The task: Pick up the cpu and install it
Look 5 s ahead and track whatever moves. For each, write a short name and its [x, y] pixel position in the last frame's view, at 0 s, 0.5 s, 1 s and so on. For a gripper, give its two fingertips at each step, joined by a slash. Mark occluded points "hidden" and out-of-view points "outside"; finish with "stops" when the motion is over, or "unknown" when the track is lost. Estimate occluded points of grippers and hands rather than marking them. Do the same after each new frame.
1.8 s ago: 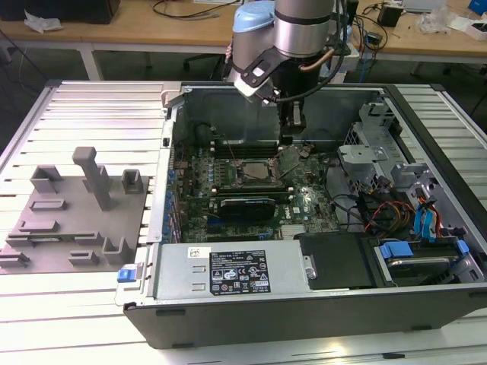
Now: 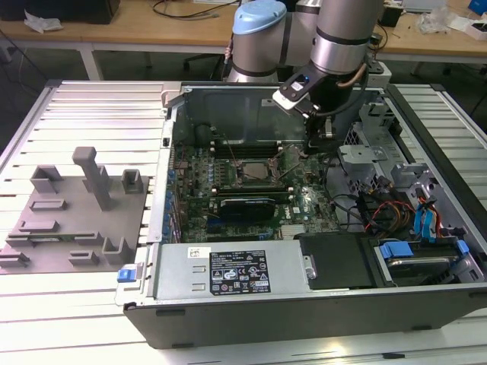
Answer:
metal CPU socket cover plate: [287, 161] [287, 161] [287, 161] [287, 161] [287, 161] [287, 161] [287, 161] [280, 163] [272, 166] [264, 168] [256, 171]
gripper: [309, 154]/[309, 154] [309, 155]/[309, 155] [308, 156]/[308, 156] [308, 156]/[308, 156] [308, 157]/[308, 157] [307, 157]/[307, 157] [305, 155]/[305, 155] [299, 154]/[299, 154] [293, 154]/[293, 154] [285, 153]/[285, 153] [275, 152]/[275, 152]

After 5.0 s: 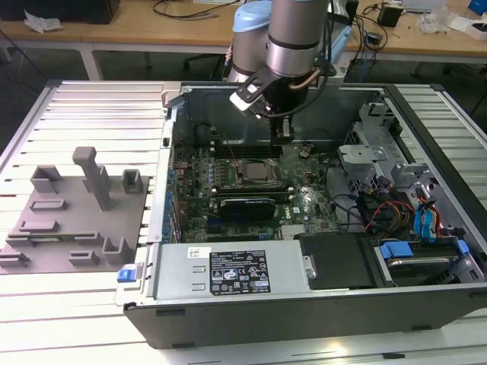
gripper: [275, 152]/[275, 152] [271, 152]/[271, 152] [269, 153]/[269, 153] [266, 157]/[266, 156] [264, 157]/[264, 157] stops

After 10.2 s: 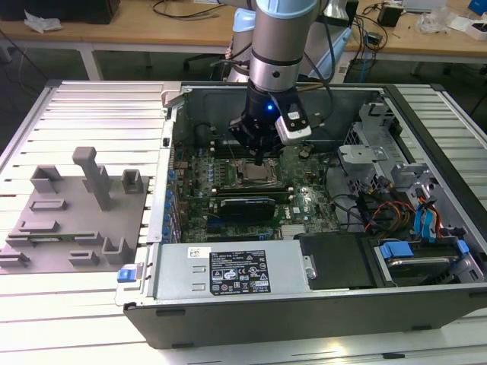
gripper: [258, 164]/[258, 164] [258, 164]/[258, 164] [258, 164]/[258, 164] [259, 164]/[259, 165] [257, 166]/[257, 166] [253, 167]/[253, 167] [249, 168]/[248, 168] [247, 169]/[247, 169] [244, 170]/[243, 170] stops

